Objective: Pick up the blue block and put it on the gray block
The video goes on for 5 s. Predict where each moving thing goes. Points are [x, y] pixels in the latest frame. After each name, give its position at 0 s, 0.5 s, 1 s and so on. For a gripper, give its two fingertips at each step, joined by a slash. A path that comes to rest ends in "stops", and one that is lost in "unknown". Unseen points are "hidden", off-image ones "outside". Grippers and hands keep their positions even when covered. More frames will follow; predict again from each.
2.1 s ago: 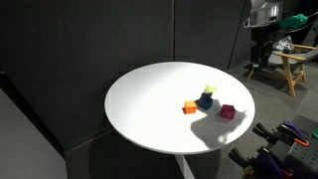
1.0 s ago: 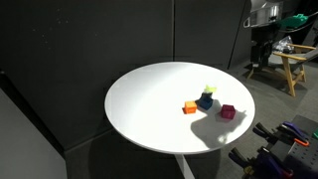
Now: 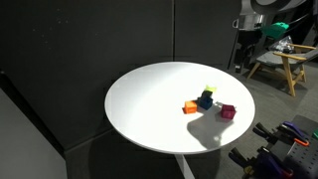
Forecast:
gripper: [247, 67]/[239, 73] [239, 74]/[230, 80] [233, 80]/[222, 85] [235, 83]/[225, 88] [234, 83]/[224, 88] [233, 83]/[223, 89] [233, 85]/[222, 90] [228, 91]/[218, 97] [224, 95]/[214, 101] [220, 95]/[211, 101] [219, 98]/[209, 103]

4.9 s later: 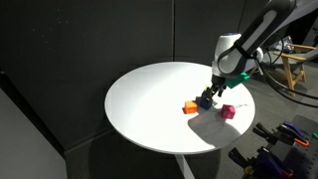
blue block: [206, 102] [206, 102] [206, 102] [206, 103] [206, 103] [206, 97] [207, 89] [209, 81] [213, 81] [210, 83] [208, 85]
gripper: [219, 97]/[209, 102] [219, 99]/[209, 105] [217, 100]/[207, 106] [212, 99]/[202, 104] [210, 102]/[204, 106] [211, 102]/[206, 105] [211, 89]/[206, 92] [213, 81]/[207, 83] [217, 81]/[211, 83] [214, 83]/[208, 85] [212, 85]/[206, 87]

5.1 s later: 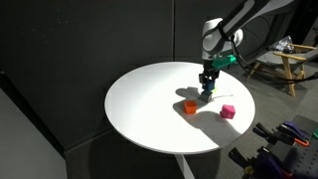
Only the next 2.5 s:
gripper: [212, 85]/[206, 88] [214, 85]/[206, 89] [217, 84]/[206, 89] [221, 77]/[209, 82] [223, 73]/[211, 77] [233, 74]/[221, 79]

